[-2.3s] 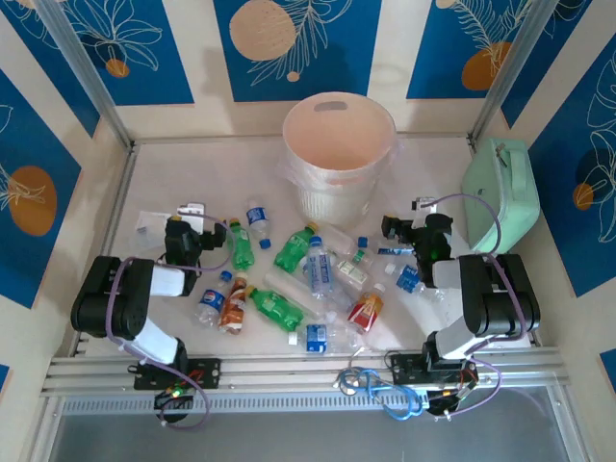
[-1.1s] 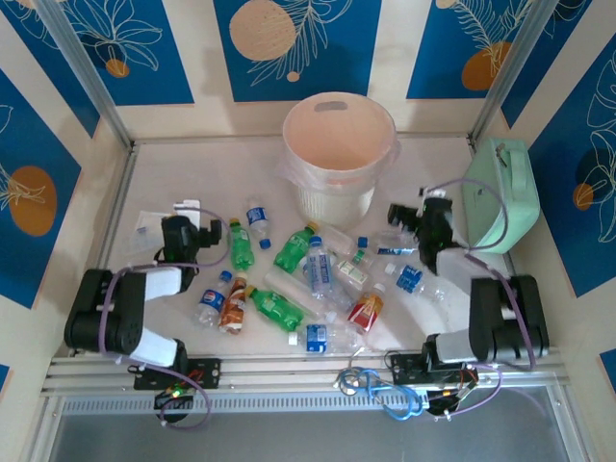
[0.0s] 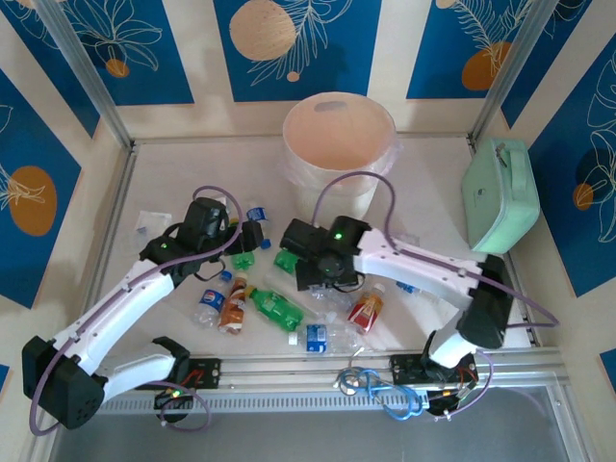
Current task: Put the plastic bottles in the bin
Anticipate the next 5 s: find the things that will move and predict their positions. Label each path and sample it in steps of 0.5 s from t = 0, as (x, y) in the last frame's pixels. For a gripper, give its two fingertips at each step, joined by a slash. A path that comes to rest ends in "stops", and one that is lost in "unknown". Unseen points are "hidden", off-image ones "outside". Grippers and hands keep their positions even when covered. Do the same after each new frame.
clear water bottle with blue cap: (319, 268) (319, 268) (319, 269) (318, 226) (317, 183) (318, 143) (327, 115) (324, 159) hidden hidden hidden
robot's right gripper: (312, 280)/(343, 276) (309, 276)/(335, 274) (312, 278)/(330, 276) (297, 265)/(315, 260) (302, 184)/(321, 183) (317, 148)/(335, 149) (319, 128)/(336, 131) (307, 146)/(332, 148) (304, 149)/(332, 150) (292, 155)/(322, 152) (285, 161)/(314, 155)

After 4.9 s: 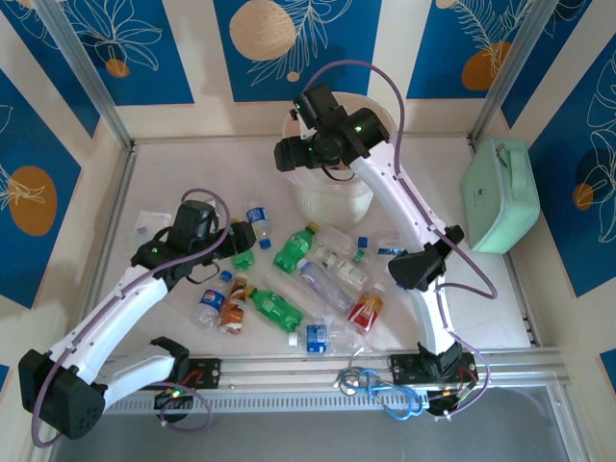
bottle with red and gold label: (366, 310) (366, 310) (366, 310) (366, 310) (366, 310) (366, 310) (369, 310) (367, 298) (348, 284) (319, 275) (301, 266)
robot's left gripper: (222, 243)/(249, 234) (216, 253)/(243, 243) (206, 277)/(231, 269) (220, 273)/(245, 265) (225, 266)/(249, 257) (227, 265)/(251, 256) (228, 265)/(252, 255) (229, 262)/(253, 253) (269, 221)/(286, 214) (292, 216)/(298, 213) (297, 227)/(299, 227)
robot's right gripper: (285, 161)/(313, 156) (293, 161)/(328, 152) (311, 253)/(342, 245) (402, 266)/(431, 282) (372, 298)/(401, 308) (360, 301)/(385, 312) (363, 307)/(384, 317) (362, 297)/(381, 305) (325, 265)/(342, 264) (294, 272)/(306, 266) (291, 269)/(303, 264)

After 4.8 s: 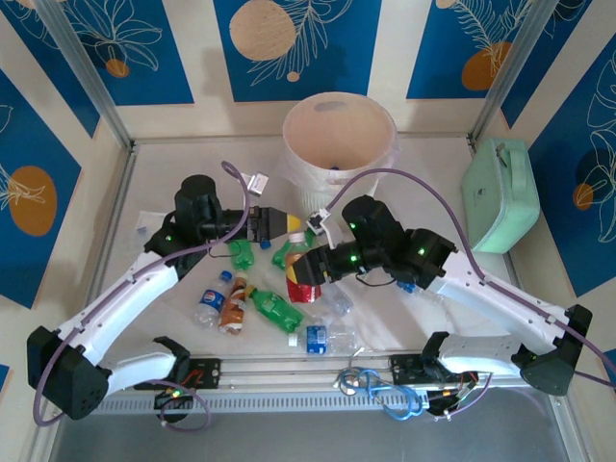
bottle with red and gold label: (302, 270) (300, 259) (297, 247) (293, 217) (288, 127) (312, 110) hidden hidden hidden hidden hidden
robot's left gripper: (297, 225)/(300, 224) (300, 232)/(301, 233) (301, 232)/(302, 233) (274, 182)/(278, 180) (268, 96)/(272, 90) (300, 91)/(309, 88) (303, 121)/(315, 121) (297, 121)/(327, 124) (236, 158)/(269, 158) (220, 252)/(243, 241) (215, 267)/(234, 253)
robot's right gripper: (291, 272)/(303, 266) (289, 267)/(301, 262) (286, 267)/(300, 261) (331, 248)/(355, 244) (364, 255)/(393, 263) (371, 263)/(400, 273) (378, 266)/(407, 279) (392, 270)/(423, 286) (365, 287)/(396, 294) (315, 301)/(339, 294) (281, 284)/(300, 274)

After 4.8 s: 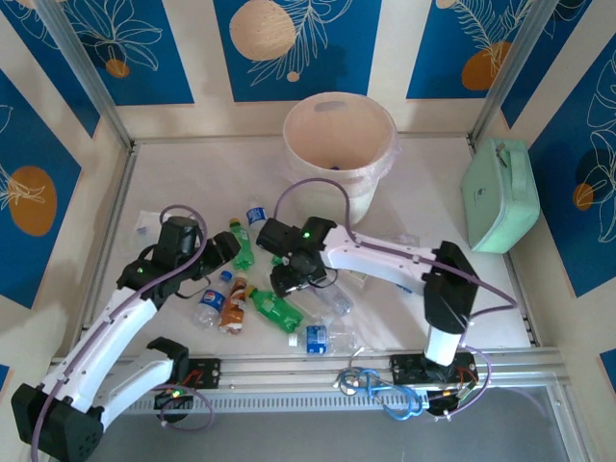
tall clear bottle with white label: (297, 294) (297, 294) (296, 295) (295, 296) (291, 296) (288, 294) (287, 273) (301, 244) (317, 227) stops
brown coffee bottle: (234, 305) (234, 305) (234, 305) (234, 305) (234, 305) (236, 305) (241, 306) (246, 306) stops
robot's left gripper: (215, 258)/(235, 244) (215, 275)/(234, 260) (217, 274)/(235, 259) (217, 274)/(235, 259) (218, 274)/(235, 258) (218, 274)/(235, 258) (220, 257)/(236, 241) (253, 214)/(256, 205) (312, 222)/(307, 220) (323, 227)/(314, 227) (324, 229)/(317, 229)
robot's right gripper: (287, 289)/(308, 279) (277, 281)/(296, 270) (274, 282)/(294, 270) (271, 284)/(293, 270) (268, 285)/(291, 271) (270, 282)/(285, 272) (263, 250)/(279, 241) (298, 199)/(316, 199) (318, 191)/(328, 197) stops

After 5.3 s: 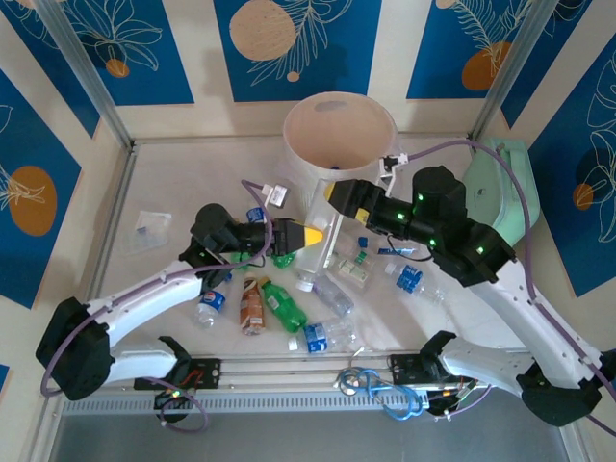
tall clear bottle with white label: (319, 234) (325, 183) (332, 133) (335, 124) (336, 143) (337, 162) (337, 169) stops
robot's left gripper: (323, 234)/(321, 236) (309, 211)/(316, 215) (316, 122)/(333, 126) (333, 108)/(351, 113) (327, 122)/(353, 132) (311, 121)/(342, 132) (236, 179)/(269, 185) (213, 246)/(238, 236) (218, 251)/(238, 237) (221, 255)/(239, 240) (219, 256)/(236, 240)
robot's right gripper: (328, 191)/(347, 202) (372, 230)/(397, 245) (382, 259)/(407, 275) (377, 266)/(403, 282) (380, 267)/(406, 284) (388, 264)/(416, 282) (373, 268)/(403, 280) (333, 326)/(367, 315) (313, 352)/(340, 323) (311, 351)/(332, 319) (310, 341)/(330, 310)

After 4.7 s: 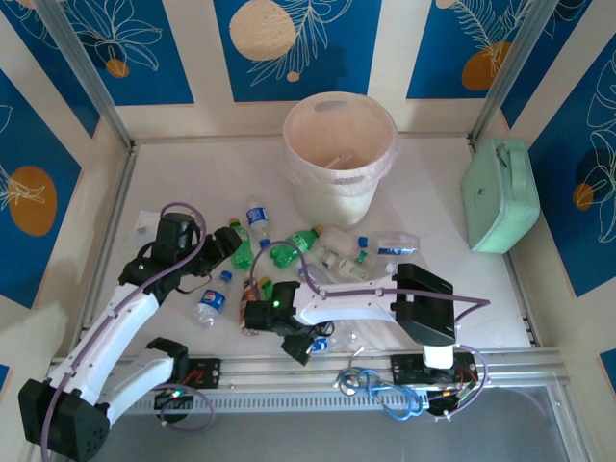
clear bottle with blue label and white cap: (327, 338) (326, 332) (327, 333) (327, 330) (330, 303) (349, 263) (355, 242) (346, 232) (337, 222) (336, 223) (332, 225)
green bottle with yellow cap: (283, 306) (286, 301) (284, 302) (285, 301) (289, 297) stops
robot's left gripper: (220, 255)/(238, 240) (219, 257)/(236, 241) (218, 257)/(234, 241) (216, 256)/(231, 239) (216, 254)/(231, 237) (224, 225)/(237, 210) (287, 227)/(299, 230) (312, 241)/(319, 254) (328, 247)/(332, 260) stops
robot's right gripper: (311, 347)/(331, 314) (309, 341)/(328, 310) (312, 345)/(328, 316) (315, 340)/(326, 317) (304, 315)/(319, 294) (333, 238)/(357, 236) (358, 214)/(369, 229) (346, 205)/(352, 221) (340, 201)/(344, 217) stops

